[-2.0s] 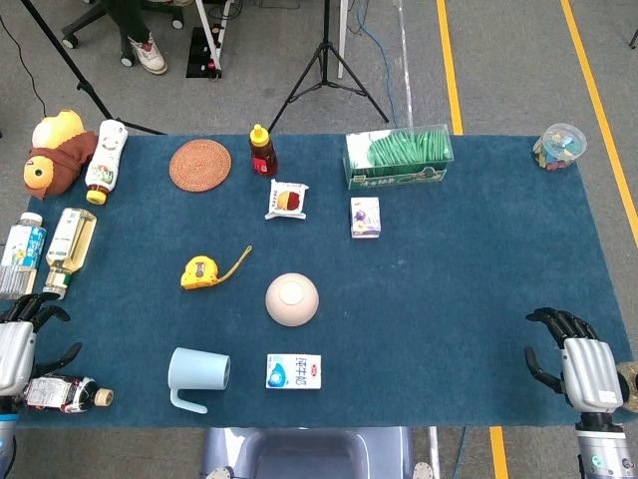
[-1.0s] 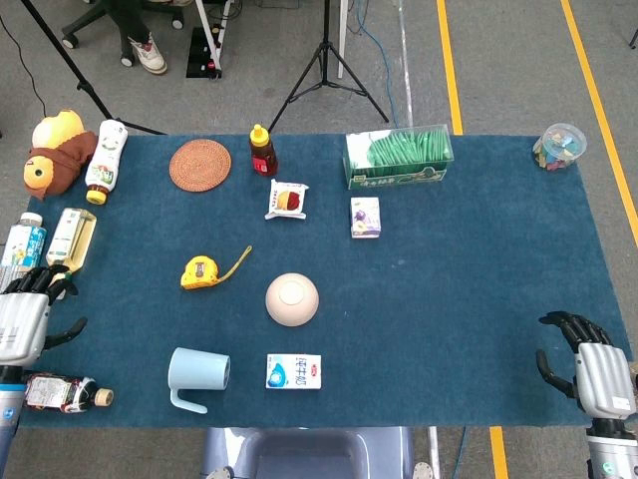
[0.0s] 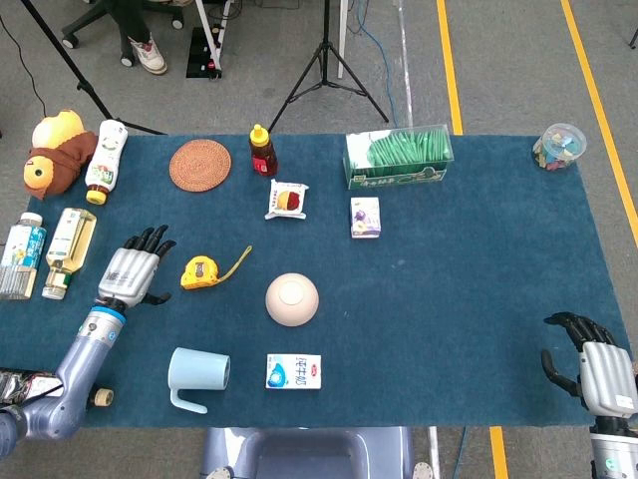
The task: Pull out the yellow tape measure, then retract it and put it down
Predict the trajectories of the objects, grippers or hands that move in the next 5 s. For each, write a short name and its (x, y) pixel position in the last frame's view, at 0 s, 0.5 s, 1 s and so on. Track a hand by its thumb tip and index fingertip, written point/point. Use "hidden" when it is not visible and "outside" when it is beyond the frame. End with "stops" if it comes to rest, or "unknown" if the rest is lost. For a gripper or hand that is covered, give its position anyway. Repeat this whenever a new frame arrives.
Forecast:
yellow tape measure: (200, 272) (200, 272) (200, 272) (198, 272) (188, 269) (174, 270) (181, 269) (205, 267) stops
left robot hand: (169, 294)/(175, 243) (187, 293)/(191, 249) (191, 293)/(195, 253) (192, 292)/(196, 252) (182, 288)/(187, 247) (166, 287)/(177, 246) (168, 286)/(184, 243) (181, 283)/(200, 234) (184, 285)/(194, 236) (202, 285)/(207, 239) (213, 286)/(217, 241)
right robot hand: (545, 350)/(544, 320) (548, 351)/(548, 321) (551, 352)/(551, 322) (553, 352)/(553, 322) (556, 351)/(557, 321) (558, 351)/(559, 321) (561, 352)/(562, 323) (564, 355)/(566, 325) (563, 354)/(564, 325) (562, 357)/(564, 327) (566, 359)/(568, 329)

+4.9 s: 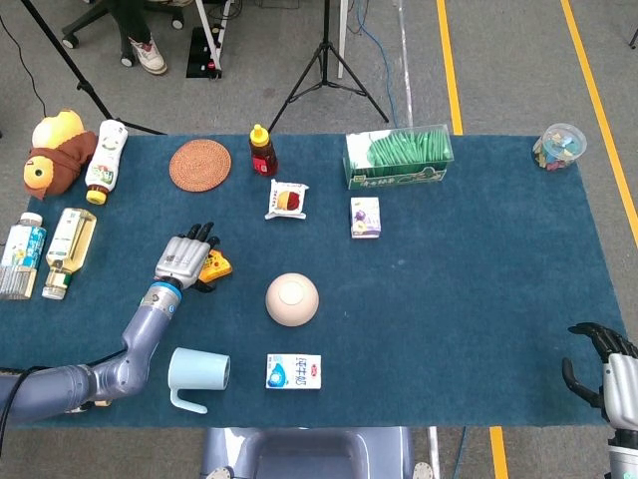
yellow tape measure: (210, 266) (210, 266) (208, 262) (209, 262) (209, 262) (210, 262) (211, 261) (210, 260) (219, 262) (242, 268) (267, 270)
left robot hand: (214, 286)/(219, 242) (205, 285)/(208, 241) (199, 279)/(201, 235) (202, 279)/(209, 235) (206, 281)/(215, 237) (209, 281)/(216, 241) (210, 279)/(218, 241) (209, 277)/(220, 240) (217, 281)/(230, 242) (239, 287)/(255, 246) (264, 289)/(280, 249)
right robot hand: (566, 359)/(568, 329) (566, 359)/(568, 329) (565, 360)/(567, 329) (566, 360)/(569, 329) (567, 360)/(570, 329) (569, 360)/(572, 330) (568, 358)/(571, 329) (546, 350)/(547, 319) (507, 338)/(505, 305) (459, 328)/(457, 291) (412, 325)/(413, 280)

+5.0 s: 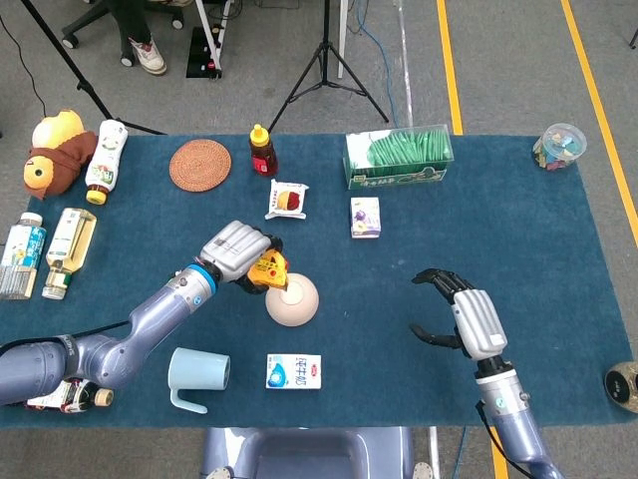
yellow tape measure: (267, 270) (304, 272) (327, 274) (344, 276) (354, 280) (355, 281) (353, 281) (348, 280) (345, 277) (342, 272) (340, 270)
left robot hand: (264, 289)/(280, 249) (302, 289)/(319, 250) (325, 291)/(339, 251) (342, 294)/(355, 253) (352, 297)/(364, 256) (352, 299)/(365, 257) (350, 299)/(361, 257) (347, 298)/(357, 255) (344, 295)/(353, 253) (342, 290)/(349, 248) (341, 288)/(348, 246)
right robot hand: (412, 325)/(413, 280) (388, 309)/(396, 252) (379, 305)/(394, 241) (369, 302)/(387, 235) (364, 299)/(381, 234) (363, 297)/(380, 234) (365, 295)/(384, 232) (369, 284)/(388, 232) (381, 276)/(384, 242) (385, 273)/(380, 257) (388, 272)/(384, 268)

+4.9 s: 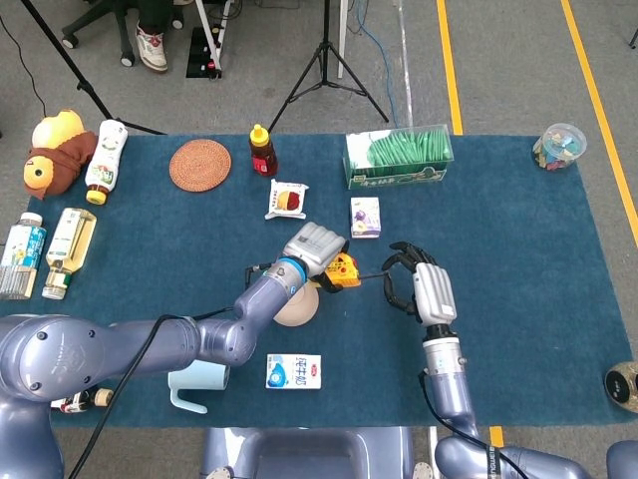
yellow tape measure: (340, 270) (341, 270) (337, 267) (317, 262) (283, 256) (248, 253) (220, 250) (228, 252) (257, 257) (279, 258) (260, 257)
left robot hand: (341, 288)/(348, 246) (342, 287)/(349, 245) (338, 284)/(345, 243) (315, 279)/(325, 239) (281, 274)/(291, 234) (245, 272)/(255, 230) (217, 269)/(227, 228) (225, 271)/(236, 229) (254, 275)/(265, 234) (278, 276)/(288, 235) (257, 275)/(267, 234)
right robot hand: (387, 272)/(383, 268) (392, 270)/(387, 268) (395, 270)/(390, 268) (408, 268)/(402, 265) (422, 268)/(417, 265) (433, 267)/(429, 263) (443, 266)/(439, 261) (440, 267)/(435, 262) (408, 273)/(404, 263) (382, 285)/(383, 254) (388, 288)/(393, 239)

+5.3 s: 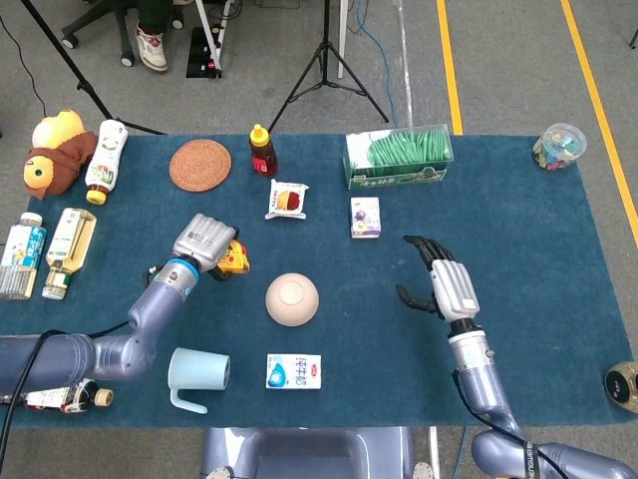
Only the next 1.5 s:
yellow tape measure: (231, 258) (220, 267) (224, 275) (224, 275)
left robot hand: (227, 276)/(238, 235) (211, 284)/(226, 233) (179, 268)/(182, 229) (113, 289)/(106, 261)
right robot hand: (399, 286)/(404, 237) (407, 284)/(412, 237) (423, 286)/(425, 251) (450, 299)/(451, 273)

